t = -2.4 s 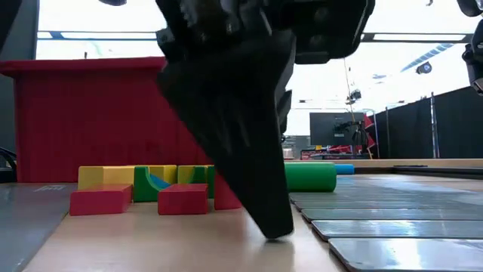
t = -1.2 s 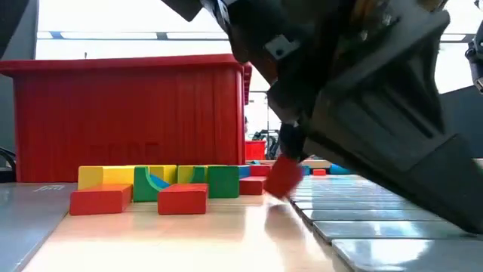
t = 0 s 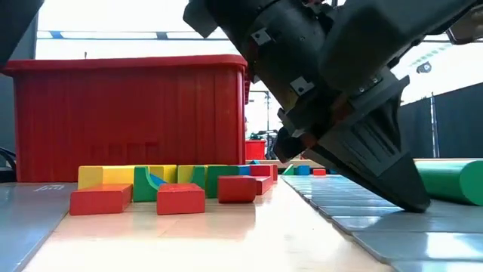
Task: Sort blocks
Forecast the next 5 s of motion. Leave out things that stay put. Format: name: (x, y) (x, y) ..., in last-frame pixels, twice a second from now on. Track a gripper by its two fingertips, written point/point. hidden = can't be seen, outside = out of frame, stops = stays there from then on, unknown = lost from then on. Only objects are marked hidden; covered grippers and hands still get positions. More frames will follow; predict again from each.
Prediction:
green cylinder block: (449, 181) (460, 182) (480, 178) hidden hidden hidden hidden (481, 172) stops
grey slotted plastic sheet: (402, 213) (408, 210) (408, 210) (404, 211) (401, 213) (398, 214) (398, 214) (400, 214) (409, 213) (417, 212) (429, 209)
left gripper: (481, 113)/(417, 209) (481, 168)/(472, 165) (391, 207)/(381, 198) (409, 197)/(397, 190) (427, 187)/(413, 182) (425, 180)/(411, 176) (343, 185)/(335, 180) (286, 192)/(281, 187) (327, 210)/(314, 207) (368, 229)/(348, 226) (415, 234)/(393, 243)
right gripper: outside outside (480, 195)/(481, 185) outside outside outside outside (476, 173)/(481, 172) outside outside outside

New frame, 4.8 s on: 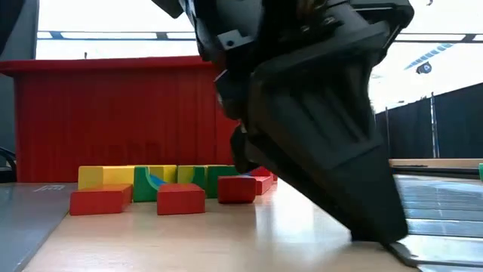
grey slotted plastic sheet: (423, 212) (439, 204) (437, 203) (412, 210) (411, 210) (411, 210) (411, 210) (411, 210) (412, 203) (413, 194) (413, 178)
left gripper: (392, 240)/(368, 237) (449, 225)/(431, 252) (481, 205)/(473, 256) (481, 181)/(481, 246) (481, 181)/(481, 249) (481, 181)/(481, 252) (481, 176)/(481, 251) (481, 168)/(481, 247) (481, 162)/(481, 244) (481, 158)/(481, 243) (481, 150)/(481, 236)

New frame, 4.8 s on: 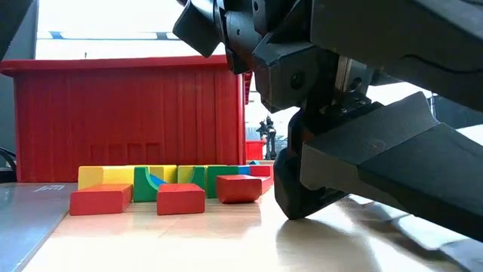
grey slotted plastic sheet: (414, 189) (413, 170) (411, 155) (406, 147) (402, 136) (401, 137) (403, 139) (402, 144) (407, 175) (411, 200) (411, 200)
left gripper: (481, 155)/(481, 242) (481, 136)/(481, 220) (481, 113)/(481, 193) (481, 49)/(481, 72) outside outside outside outside outside outside outside

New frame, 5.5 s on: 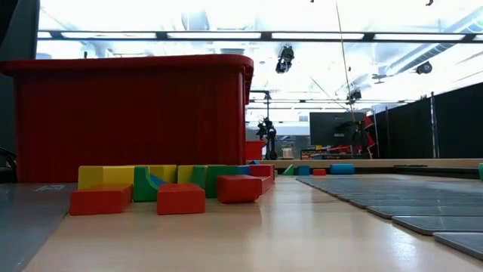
grey slotted plastic sheet: (411, 200) (411, 200) (411, 202) (411, 204) (407, 209) (402, 214) (402, 214) (402, 214) (405, 214) (408, 213) (411, 212)
left gripper: outside outside outside outside outside (349, 26)/(366, 29) (308, 138)/(334, 134) (336, 184)/(339, 173) (400, 210)/(387, 199) (469, 235)/(445, 225) (481, 239)/(474, 230)

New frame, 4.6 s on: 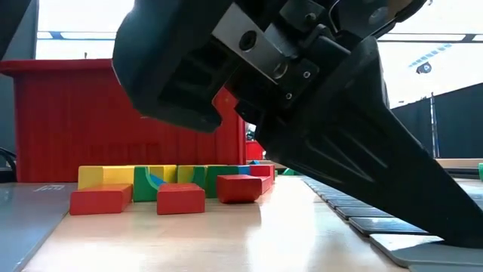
grey slotted plastic sheet: (409, 213) (411, 212) (411, 205) (411, 196) (400, 53) (343, 24) (309, 6) hidden hidden hidden hidden
left gripper: (481, 240)/(457, 230) (481, 238)/(479, 230) (481, 206)/(481, 200) (481, 166)/(481, 162) (468, 6)/(453, 11) outside outside outside outside outside outside

